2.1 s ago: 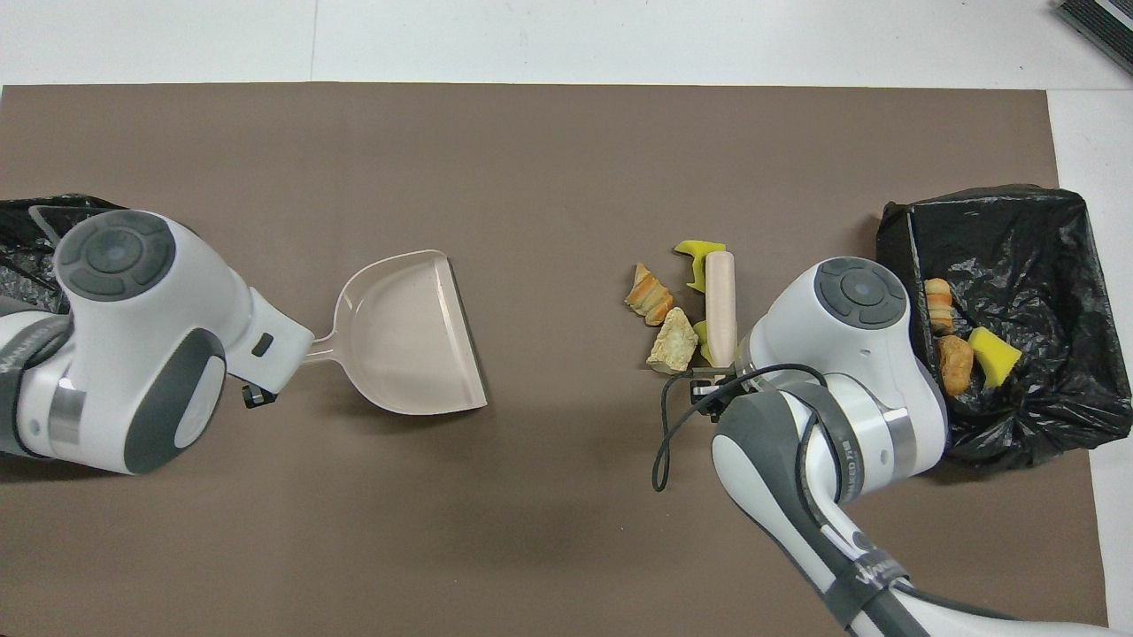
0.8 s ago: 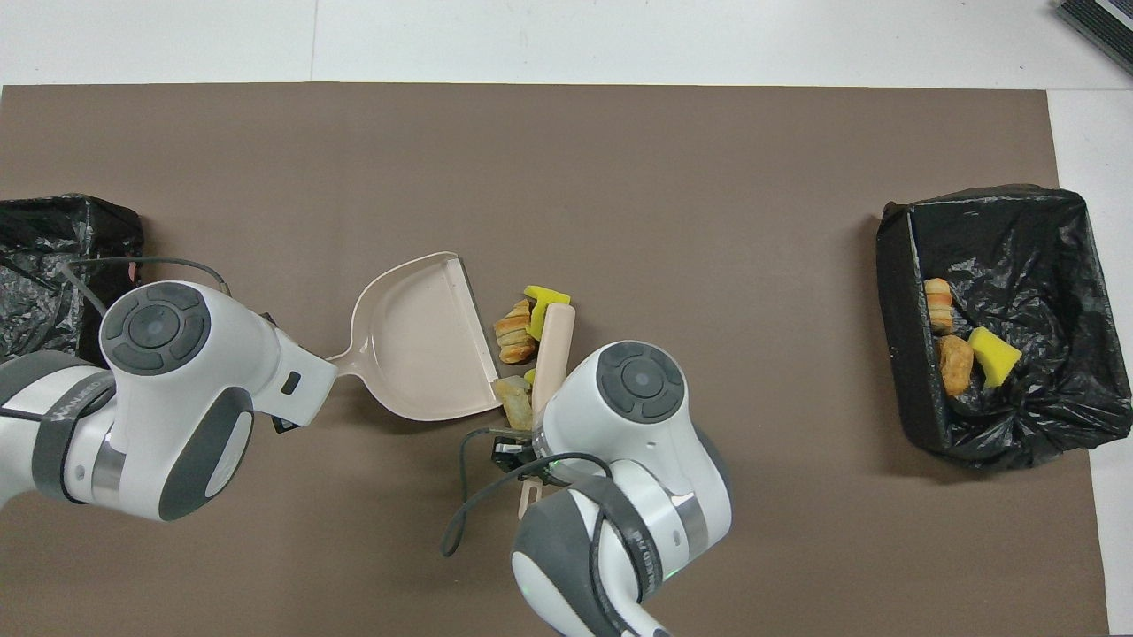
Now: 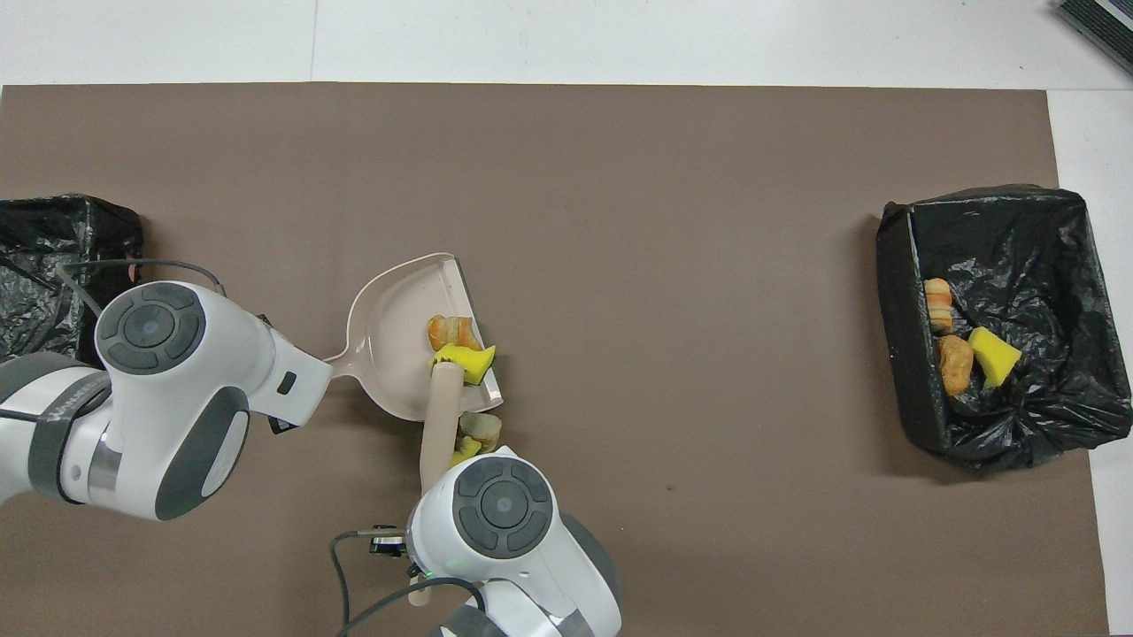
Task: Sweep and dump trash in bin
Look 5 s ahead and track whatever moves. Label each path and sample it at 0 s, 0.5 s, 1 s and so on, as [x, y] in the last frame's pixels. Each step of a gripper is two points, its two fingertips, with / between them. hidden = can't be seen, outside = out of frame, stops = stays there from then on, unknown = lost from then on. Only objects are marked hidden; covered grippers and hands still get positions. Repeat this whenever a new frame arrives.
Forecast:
beige dustpan: [397, 343] [383, 340] [377, 341] [356, 353] [327, 368] [322, 399] [321, 408] [328, 409] [351, 418] [353, 418] [349, 409]
beige hand brush: [434, 478] [423, 461] [504, 501] [566, 530] [565, 524] [558, 531] [551, 526] [539, 516] [485, 492] [425, 486] [382, 491]
striped croissant piece: [451, 333] [439, 328] [437, 331] [416, 347] [389, 367] [384, 401] [384, 410] [392, 409] [415, 415] [379, 403] [358, 388]
pale bread piece: [480, 426] [471, 425] [474, 430] [471, 435] [471, 435] [471, 435] [471, 435] [471, 435] [457, 423] [415, 406] [400, 390]
yellow sponge piece: [466, 363] [447, 378] [441, 377] [414, 396] [379, 416] [370, 449] [370, 459] [378, 457] [404, 466] [376, 460] [357, 441]
yellow and green sponge piece: [467, 453] [454, 444] [445, 452] [449, 464] [462, 478] [462, 478] [462, 478] [462, 478] [459, 470] hidden [413, 462]
robot's left gripper: [295, 391]/[287, 369] [282, 390]/[274, 368] [277, 387]/[269, 366] [248, 385]/[244, 362] [211, 386]/[210, 363] [203, 408]/[205, 384] [202, 417]/[205, 393] [208, 418]/[210, 394] [240, 436]/[241, 412] stops
robot's right gripper: [434, 550]/[413, 549] [421, 533]/[399, 532] [510, 577]/[489, 577] [580, 609]/[560, 608] [573, 592]/[553, 590] [564, 601]/[545, 600] [556, 594]/[537, 592] [543, 586]/[524, 583] [478, 562]/[459, 557] [411, 549]/[392, 543] [360, 564]/[340, 559]

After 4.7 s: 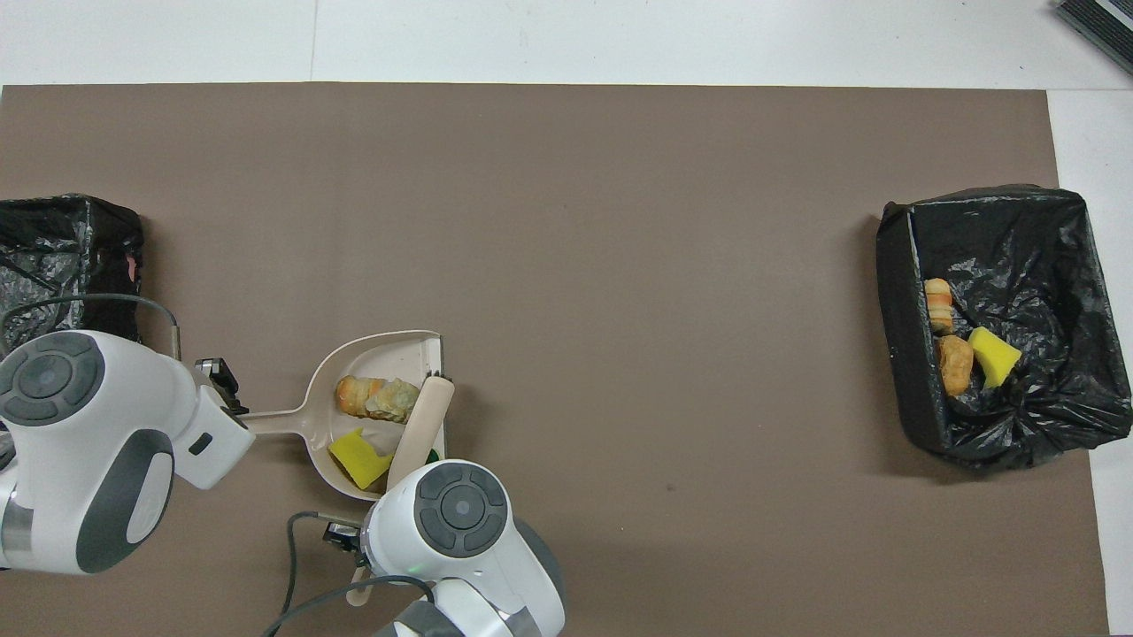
beige dustpan: [352, 418] [347, 402] [350, 388] [345, 381] [343, 372] [302, 326] [210, 272] [77, 267] hidden hidden hidden
beige hand brush: [398, 485] [369, 497] [386, 477] [425, 449] [515, 466] [614, 495] [618, 521] [570, 543] [562, 545] stops
striped croissant piece: [359, 396] [358, 381] [354, 369] [351, 362] [347, 356] [296, 314] [196, 269] [52, 266] hidden hidden hidden
pale bread piece: [395, 398] [405, 383] [400, 369] [401, 365] [399, 357] [345, 305] [240, 238] [85, 220] hidden hidden hidden
yellow sponge piece: [359, 457] [354, 427] [359, 417] [361, 410] [359, 404] [316, 359] [230, 303] [94, 287] hidden hidden hidden
yellow and green sponge piece: hidden [413, 462] [426, 442] [430, 422] [426, 411] [383, 354] [293, 273] [148, 240] [57, 283] [6, 335] [23, 361]
robot's left gripper: [238, 436]/[238, 412] [237, 431]/[235, 408] [238, 429]/[234, 405] [238, 426]/[232, 404] [239, 425]/[233, 403] [193, 402]/[182, 381] [138, 371]/[117, 356] outside outside outside outside
robot's right gripper: [381, 556]/[361, 550] [355, 569]/[334, 564] [371, 552]/[350, 548] [403, 512]/[383, 506] [486, 543]/[464, 539] [644, 563]/[624, 561] [633, 597]/[613, 597] [578, 632]/[558, 633] [571, 630]/[552, 630] [583, 623]/[549, 623] [601, 564]/[533, 554]

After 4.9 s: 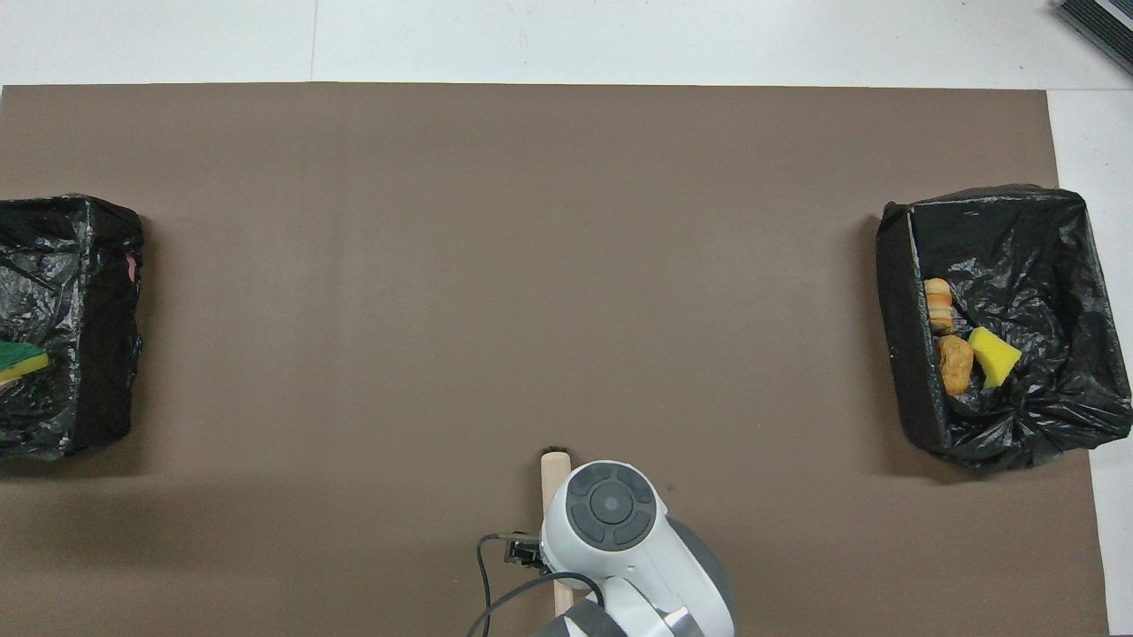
beige dustpan: hidden hidden hidden hidden [10, 268] [152, 235] [336, 233] [463, 245] [538, 271] [552, 282] [552, 281]
yellow and green sponge piece: [19, 363] [52, 347] [58, 349] [58, 349] [58, 349] [58, 349] hidden hidden [58, 349] stops
robot's left gripper: outside outside outside outside outside [62, 348]/[29, 339] [327, 338]/[298, 335] [500, 335]/[475, 335] [546, 359]/[523, 359] [568, 365]/[541, 367] [531, 328]/[463, 340]
robot's right gripper: [599, 570]/[532, 560] [725, 527]/[643, 508] [864, 470]/[774, 438] [948, 406]/[849, 378] [973, 393]/[873, 365] [994, 377]/[894, 349] [1057, 328]/[950, 308] [1111, 326]/[1000, 306] [1116, 315]/[1006, 296] stops

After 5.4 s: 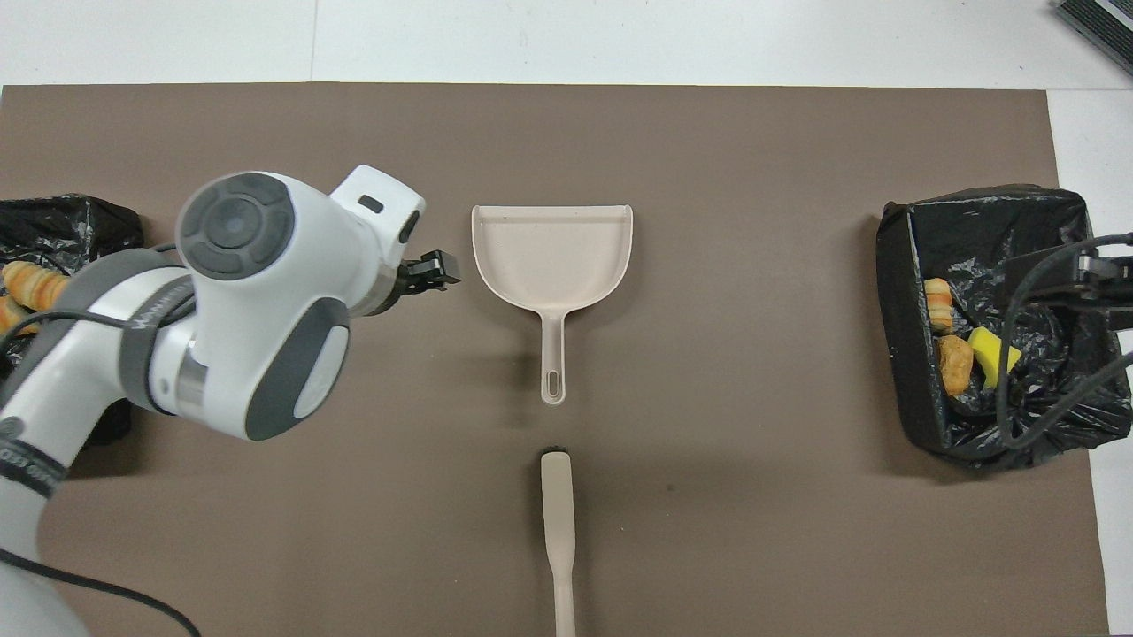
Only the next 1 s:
robot's left gripper: [439, 281]/[367, 300] [293, 303]/[209, 311] [155, 316]/[58, 318]

